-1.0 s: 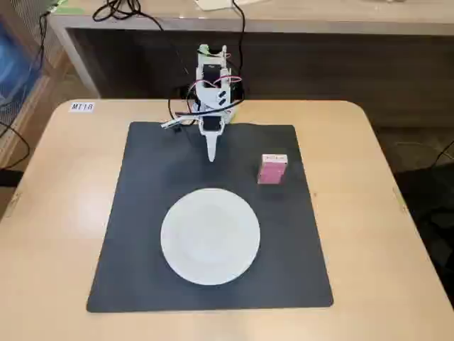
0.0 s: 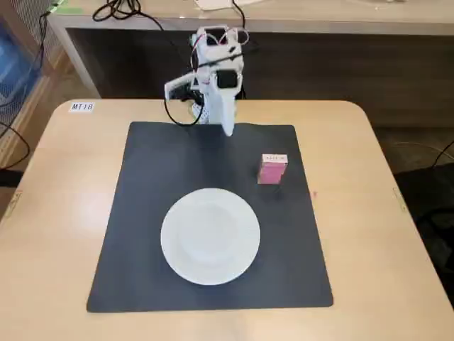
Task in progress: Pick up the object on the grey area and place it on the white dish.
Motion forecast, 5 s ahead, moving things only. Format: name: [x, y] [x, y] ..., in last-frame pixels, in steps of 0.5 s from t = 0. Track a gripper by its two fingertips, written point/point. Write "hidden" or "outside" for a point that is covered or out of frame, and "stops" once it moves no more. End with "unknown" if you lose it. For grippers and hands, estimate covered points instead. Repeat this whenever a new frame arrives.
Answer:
small pink box: [272, 169] [272, 169] [272, 169] [272, 169] [272, 169] [273, 171] [266, 185] [248, 207] [231, 212] [231, 219] [232, 222]
white robot gripper: [229, 136]/[228, 133] [292, 124]/[289, 121] [289, 140]/[284, 137] [285, 157]/[281, 146] [281, 175]/[278, 154] [275, 188]/[275, 166] [265, 194]/[265, 181] [248, 215]/[245, 202] [231, 221]/[228, 208] [233, 229]/[228, 215] [235, 236]/[228, 218]

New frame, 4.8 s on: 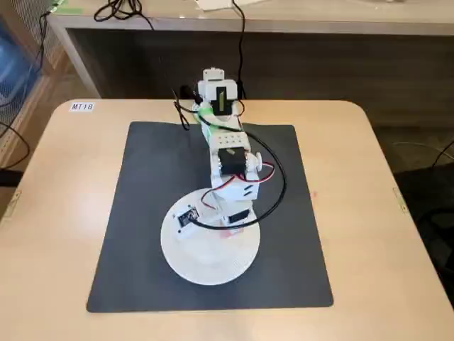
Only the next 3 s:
white robot gripper: [234, 232]/[228, 217] [237, 242]/[227, 218] [242, 250]/[225, 216] [244, 235]/[224, 199] [233, 178]/[220, 156] [215, 124]/[214, 119] [216, 148]/[215, 144]

